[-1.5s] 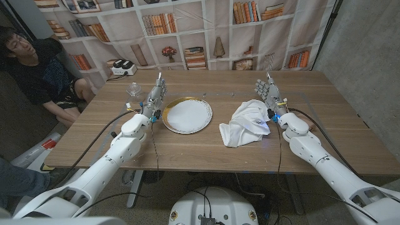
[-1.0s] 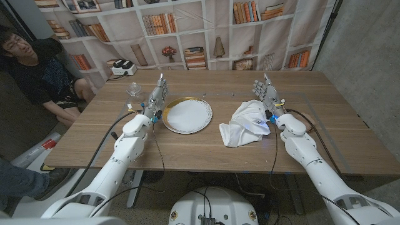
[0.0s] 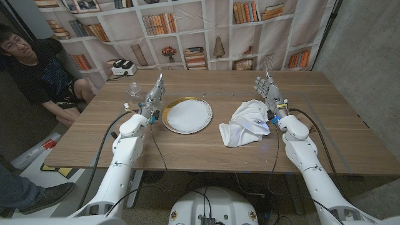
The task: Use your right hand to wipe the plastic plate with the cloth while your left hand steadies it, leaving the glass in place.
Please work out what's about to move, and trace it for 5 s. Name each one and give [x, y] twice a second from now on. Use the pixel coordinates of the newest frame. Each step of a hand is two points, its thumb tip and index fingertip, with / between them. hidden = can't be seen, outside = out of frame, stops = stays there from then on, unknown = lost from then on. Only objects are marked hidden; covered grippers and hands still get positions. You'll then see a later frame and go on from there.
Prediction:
left robot hand: [161, 74]/[162, 80] [162, 73]/[161, 78] [164, 73]/[159, 77] [166, 72]/[161, 74] [170, 73]/[164, 73] [174, 74]/[167, 74] stops
right robot hand: [267, 72]/[257, 77] [265, 73]/[256, 78] [263, 74]/[255, 79] [261, 77]/[254, 81] [257, 81]/[255, 83] [254, 85]/[256, 85] [250, 91]/[255, 85] [246, 96]/[253, 85] [241, 102]/[249, 86] [239, 110]/[247, 92] [241, 116]/[248, 98]
human hand on the left: outside outside outside outside [42, 84]/[48, 89] [34, 79]/[42, 84] [42, 80]/[46, 85] [60, 73]/[62, 78] [73, 67]/[75, 73] [79, 72]/[78, 78] [71, 81]/[72, 86]

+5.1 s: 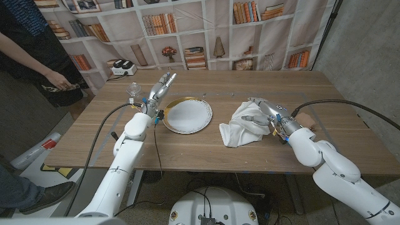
right robot hand: [241, 117]/[248, 99] [243, 121]/[248, 101] [245, 124]/[249, 104] [245, 127]/[248, 107] [246, 129]/[248, 111] [246, 129]/[247, 113] [245, 127]/[245, 115] [248, 121]/[245, 114] [250, 121]/[247, 114] [252, 121]/[248, 114] [254, 120]/[251, 113]
human hand on the left: [69, 83]/[71, 88] [72, 71]/[74, 76] [70, 64]/[72, 70] [50, 75]/[54, 82] [50, 81]/[55, 87] [60, 83]/[66, 88] [67, 84]/[74, 89] [73, 82]/[80, 88] [74, 73]/[79, 79] [74, 65]/[78, 71] [76, 67]/[80, 75]

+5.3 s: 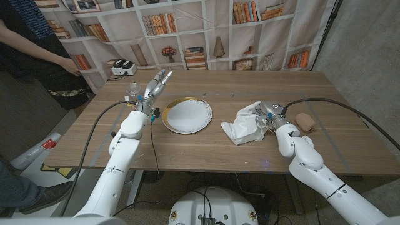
white cloth: [247, 124] [247, 121] [246, 117] [245, 113] [244, 110] [242, 109] [241, 109] [239, 108] stops
left robot hand: [171, 71]/[164, 70] [173, 75]/[164, 73] [174, 81]/[166, 77] [176, 87]/[167, 80] [177, 95]/[168, 85] [179, 103]/[171, 92] [183, 112]/[175, 100] [186, 121]/[180, 108] [188, 129]/[183, 116] [189, 133]/[185, 121] [190, 134]/[185, 124]
right robot hand: [256, 118]/[253, 112] [257, 113]/[253, 106] [256, 109]/[252, 102] [255, 105]/[252, 98] [254, 102]/[251, 95] [252, 102]/[249, 95] [251, 101]/[248, 94] [249, 99]/[246, 92] stops
human hand on the left: [77, 67]/[81, 75] [62, 75]/[69, 81] [44, 71]/[47, 77] [25, 67]/[24, 72] [22, 42]/[18, 48] [16, 29]/[12, 34] outside outside outside outside outside

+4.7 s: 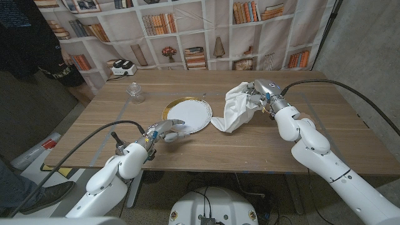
white cloth: [238, 107] [238, 107] [239, 107] [238, 102] [234, 86] [225, 70] [216, 75] [208, 80] [204, 87] [201, 93] [201, 101]
left robot hand: [189, 134]/[185, 122] [191, 134]/[186, 125] [193, 134]/[186, 127] [194, 133]/[187, 127] [194, 133]/[188, 127] stops
right robot hand: [247, 97]/[244, 91] [247, 98]/[245, 91] [248, 98]/[245, 91] [247, 93]/[244, 86] [241, 78]/[237, 71] [233, 62]/[228, 54] [223, 65]/[217, 57] [213, 67]/[207, 61] [209, 72]/[203, 67] [205, 77]/[199, 72] [203, 85]/[196, 80]

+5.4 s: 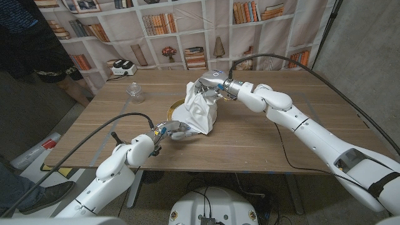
white plate with gold rim: [192, 116] [193, 116] [193, 116] [194, 116] [194, 116] [194, 116] [194, 116] [196, 116] [197, 116] stops
white cloth: [201, 109] [202, 115] [202, 118] [199, 119] [195, 117] [194, 114] [194, 111] [200, 110] [207, 111] [212, 113] [214, 116]
right robot hand: [202, 94]/[196, 89] [202, 104]/[195, 99] [201, 111]/[194, 107] [198, 115]/[192, 111] [194, 113]/[187, 109] [191, 110]/[185, 106] [193, 105]/[186, 102] [199, 104]/[193, 101] [206, 105]/[200, 101] [212, 107]/[206, 103] [214, 110]/[207, 106]

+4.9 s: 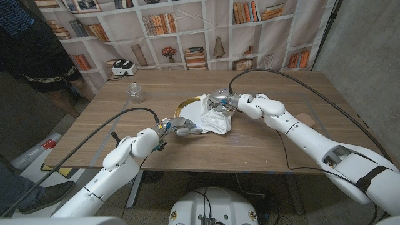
white cloth: [215, 115] [209, 120] [205, 117] [201, 115] [199, 112] [208, 107] [215, 109] [219, 113] [218, 115] stops
right robot hand: [215, 109]/[208, 104] [209, 115]/[202, 112] [204, 112]/[198, 109] [199, 109]/[193, 105] [197, 106]/[191, 102] [207, 102]/[201, 98] [215, 103]/[209, 99] [219, 106]/[212, 103] stops

